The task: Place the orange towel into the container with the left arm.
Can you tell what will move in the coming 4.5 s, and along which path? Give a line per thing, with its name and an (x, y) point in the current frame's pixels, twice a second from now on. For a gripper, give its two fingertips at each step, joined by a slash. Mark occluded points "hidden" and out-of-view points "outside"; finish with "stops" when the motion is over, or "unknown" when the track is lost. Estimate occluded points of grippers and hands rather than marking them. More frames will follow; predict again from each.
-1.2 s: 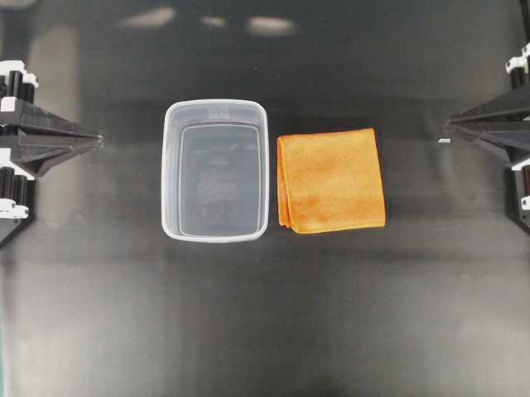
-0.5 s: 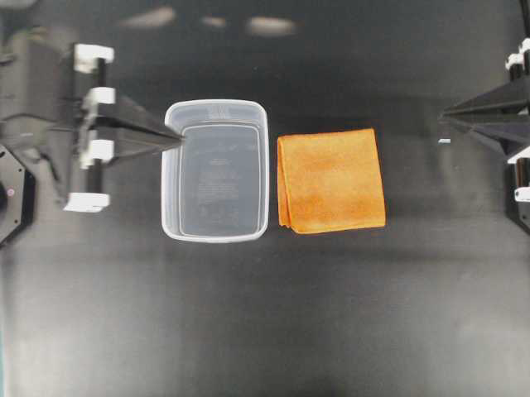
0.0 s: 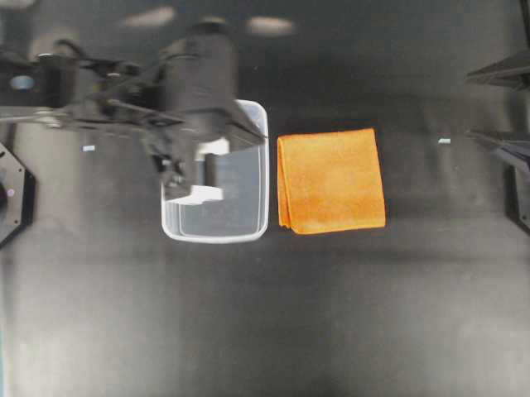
orange towel: (331, 180) (331, 180) (331, 180) (332, 179) (306, 172) (246, 164) (216, 165) (217, 170) (218, 175) (219, 178)
robot's left gripper: (258, 133)/(258, 140) (327, 122)/(324, 185) (344, 146)/(341, 198) (338, 162)/(336, 196) (347, 163)/(347, 171) (235, 139)/(234, 148) (217, 148)/(216, 157) (220, 131)/(215, 183) (205, 95)/(199, 165) unknown
robot's right gripper: (474, 142)/(470, 73) (497, 135)/(491, 64) (502, 134)/(496, 62) stops

